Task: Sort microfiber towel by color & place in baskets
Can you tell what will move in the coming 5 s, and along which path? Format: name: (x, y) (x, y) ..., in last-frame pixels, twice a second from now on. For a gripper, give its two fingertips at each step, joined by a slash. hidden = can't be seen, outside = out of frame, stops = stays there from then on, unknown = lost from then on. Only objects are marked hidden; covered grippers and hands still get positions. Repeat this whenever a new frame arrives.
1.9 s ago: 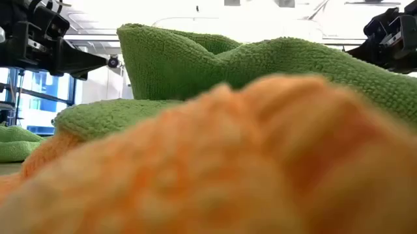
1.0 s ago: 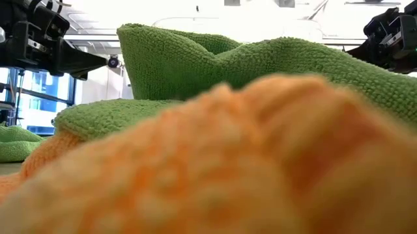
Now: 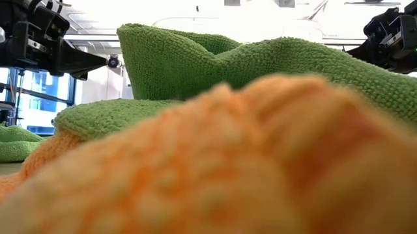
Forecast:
robot's right gripper: (322, 68)/(322, 68) (322, 68)/(322, 68) (322, 68)/(322, 68) (322, 68)/(322, 68) (322, 68)/(322, 68) (320, 60)/(320, 60) (321, 62)/(321, 62) (336, 68)/(336, 68) (339, 95)/(345, 95) (328, 106)/(338, 104) (335, 129)/(342, 124)

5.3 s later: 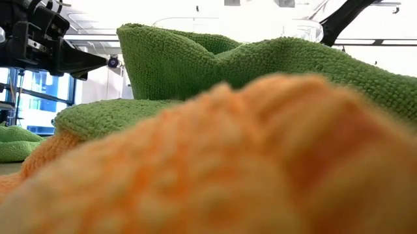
orange microfiber towel: hidden hidden hidden (332, 40) (289, 17) (260, 17) (243, 34) hidden hidden hidden hidden
robot's left gripper: (107, 62)/(107, 62) (107, 62)/(107, 62) (107, 62)/(107, 62) (107, 62)/(107, 62) (107, 62)/(107, 62) (107, 62)/(107, 62) (107, 62)/(107, 62) (107, 62)/(107, 62) (107, 60)/(107, 60) (107, 24)/(107, 24) outside
robot's right gripper: (339, 134)/(343, 130) (346, 109)/(346, 109) (350, 57)/(350, 57) (328, 20)/(328, 20) outside outside (231, 24)/(231, 24) (213, 87)/(213, 87) (211, 93)/(211, 94) (212, 91)/(213, 92) (211, 45)/(210, 52)

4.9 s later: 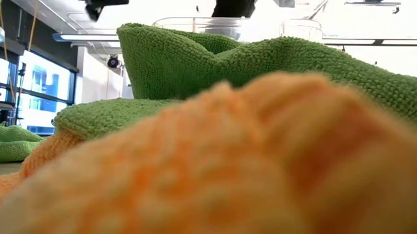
green microfiber towel: (31, 144) (31, 144) (31, 144) (31, 144) (31, 144) (31, 144) (31, 144) (31, 144) (31, 144) (31, 144) (47, 133)
robot's left gripper: outside outside outside outside outside (112, 30)/(112, 30) (85, 74)/(85, 74) (81, 105)/(86, 105) (78, 129)/(89, 128) (54, 151)/(66, 152) (75, 139)/(75, 139)
robot's right gripper: (208, 48)/(208, 53) (239, 56)/(234, 64) (241, 43)/(236, 51) (272, 12)/(272, 13) (328, 33)/(328, 33) (335, 32)/(335, 32) stops

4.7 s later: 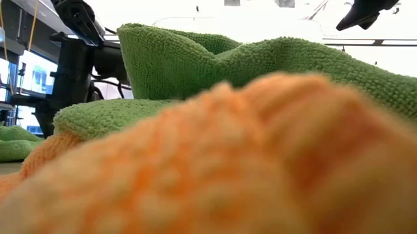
green microfiber towel: (31, 144) (57, 126) (64, 58) (51, 32) (18, 30) hidden hidden hidden hidden hidden hidden
robot's left gripper: (54, 156)/(64, 158) (93, 110)/(94, 110) (98, 4)/(98, 4) outside outside outside outside outside outside outside outside
robot's right gripper: (336, 34)/(336, 34) (333, 35)/(333, 35) (334, 35)/(334, 35) (334, 35)/(334, 35) (334, 35)/(334, 35) (334, 35)/(334, 35) (332, 36)/(332, 36) (330, 33)/(330, 33) stops

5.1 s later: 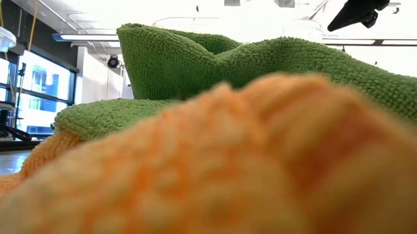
robot's left gripper: outside outside outside (74, 16)/(73, 9) (117, 41)/(117, 40) (119, 54)/(119, 54) (119, 55)/(119, 55) (120, 55)/(120, 55) (120, 55)/(120, 55) (120, 55)/(120, 55) (138, 37)/(139, 36)
robot's right gripper: (327, 34)/(327, 34) (325, 34)/(325, 34) (323, 34)/(323, 34) (313, 47)/(313, 47) (281, 68)/(281, 68) (254, 76)/(259, 78) (256, 118)/(262, 118) (259, 143)/(264, 143) (268, 116)/(268, 116) (278, 38)/(278, 38) (257, 6)/(257, 6)

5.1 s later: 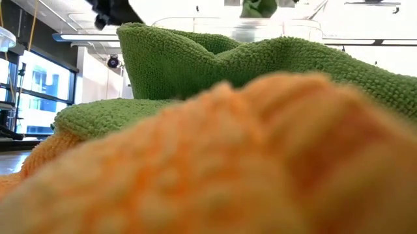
green microfiber towel: (255, 14) (210, 10) (169, 16) (170, 15) (163, 16) (124, 37) (60, 27) (36, 24) (21, 26) hidden hidden
robot's left gripper: (144, 27)/(146, 25) outside outside outside outside outside outside outside outside outside outside
robot's right gripper: (250, 7)/(250, 7) outside outside outside outside (282, 11)/(284, 12) (313, 11)/(313, 11) outside outside stops

